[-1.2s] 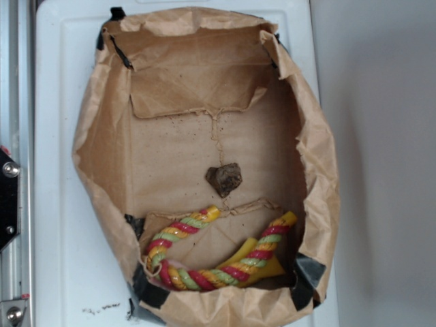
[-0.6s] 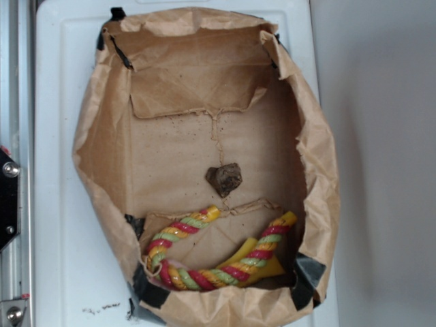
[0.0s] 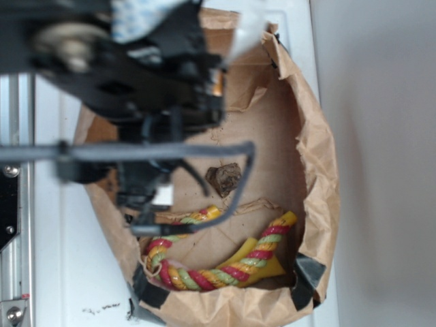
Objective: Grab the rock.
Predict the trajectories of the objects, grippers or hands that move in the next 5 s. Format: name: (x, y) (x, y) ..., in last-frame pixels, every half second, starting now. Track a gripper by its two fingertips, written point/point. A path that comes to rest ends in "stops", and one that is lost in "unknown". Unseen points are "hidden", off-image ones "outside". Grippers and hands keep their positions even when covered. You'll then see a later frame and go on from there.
black robot gripper: (140, 109)/(208, 106) (190, 127)/(261, 123) (201, 146)/(269, 142) (195, 149)/(263, 144) (198, 176)/(262, 168) (207, 176)/(270, 167) (207, 171)/(266, 167) (205, 169)/(250, 169) (211, 174)/(242, 172) (213, 175)/(244, 172) (216, 172)/(247, 170)

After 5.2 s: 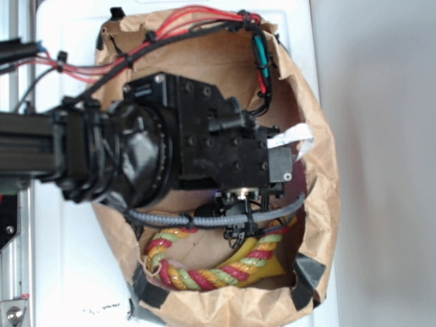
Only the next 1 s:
black robot gripper: (217, 172)/(248, 169) (196, 172)/(230, 170) (163, 167)/(201, 163)

